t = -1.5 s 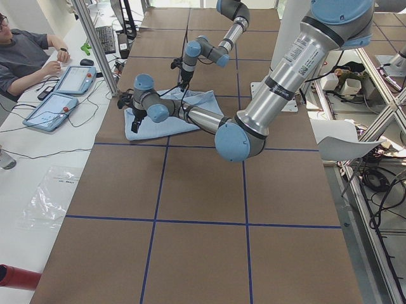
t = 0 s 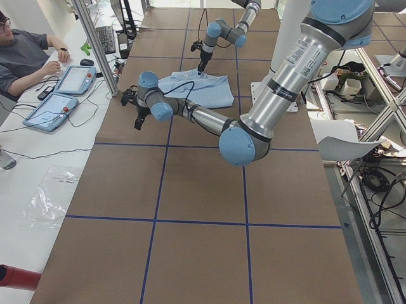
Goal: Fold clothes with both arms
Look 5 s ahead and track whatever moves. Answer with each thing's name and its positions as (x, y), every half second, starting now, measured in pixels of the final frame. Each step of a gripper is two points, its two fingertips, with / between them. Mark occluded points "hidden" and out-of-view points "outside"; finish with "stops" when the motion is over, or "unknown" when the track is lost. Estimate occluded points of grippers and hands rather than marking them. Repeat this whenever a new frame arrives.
robot's right gripper: (199, 75)/(202, 72) (200, 80)/(202, 72) (211, 87)/(210, 78) (213, 86)/(209, 76) (214, 86)/(209, 75) (213, 86)/(209, 75) (206, 78)/(202, 67) (206, 67)/(201, 56) (200, 73)/(197, 63) (199, 83)/(196, 73) (201, 82)/(197, 72)

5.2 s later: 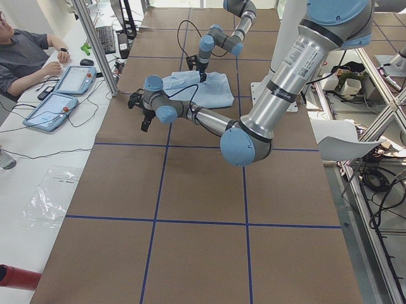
robot's left gripper: (146, 131)/(152, 119) (146, 131)/(152, 118) (146, 130)/(152, 117) (161, 119)/(165, 106) (198, 109)/(199, 96) (218, 109)/(217, 97) (225, 109)/(223, 99) (226, 106)/(226, 100) (227, 105)/(227, 101) stops
robot's right gripper: (201, 82)/(198, 72) (197, 76)/(193, 65) (191, 59)/(186, 49) (190, 60)/(187, 51) (189, 61)/(189, 54) (190, 62)/(190, 55) stops

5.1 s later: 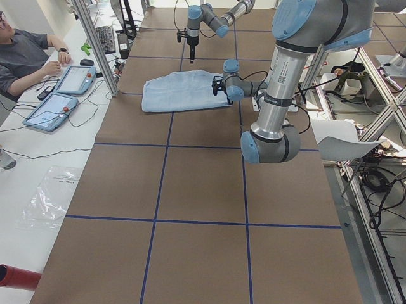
robot's left gripper: (229, 104)/(229, 103) (229, 102)/(229, 102) (230, 101)/(230, 101) (230, 100)/(230, 100) (230, 100)/(230, 100) (230, 100)/(230, 100) (230, 100)/(230, 100) (230, 98)/(230, 97) (234, 91)/(234, 90) (239, 82)/(239, 82) (227, 82)/(227, 81)
robot's right gripper: (192, 64)/(193, 57) (206, 66)/(210, 60) (221, 77)/(228, 72) (224, 80)/(232, 76) (223, 82)/(230, 78) (222, 83)/(229, 80) (223, 83)/(226, 82) (224, 82)/(224, 82) (228, 76)/(228, 76) (238, 65)/(238, 65) (229, 66)/(229, 66)

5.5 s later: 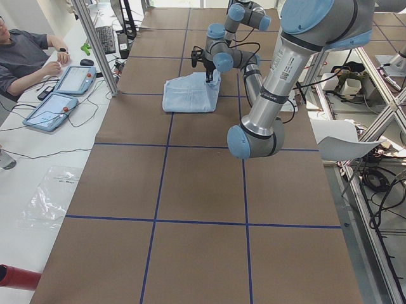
robot's left gripper: (207, 82)/(207, 82) (189, 89)/(189, 89) (175, 96)/(175, 96) (169, 103)/(169, 103) (163, 105)/(165, 101) (160, 113)/(165, 102) (162, 117)/(169, 106) (157, 124)/(168, 114) (151, 146)/(163, 134) (147, 174)/(159, 159) (154, 208)/(167, 189)
robot's right gripper: (212, 68)/(212, 67) (189, 73)/(190, 73) (174, 79)/(174, 79) (170, 83)/(170, 83) (169, 84)/(172, 82) (170, 83)/(176, 76) (174, 79)/(177, 70) (178, 51)/(178, 43) (188, 32)/(185, 25) (200, 16)/(197, 9) (212, 5)/outside

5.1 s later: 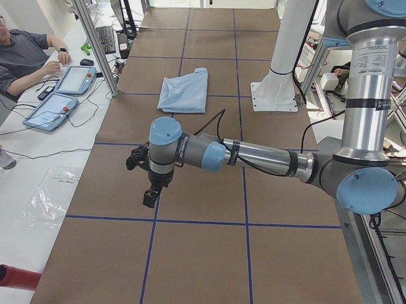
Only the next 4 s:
robot's left gripper: (156, 211)/(169, 191) (159, 217)/(171, 197) (169, 223)/(180, 201) (165, 218)/(177, 197) (167, 222)/(179, 200) (168, 222)/(179, 200) (168, 223)/(179, 201) (173, 227)/(183, 205) (180, 229)/(189, 207)

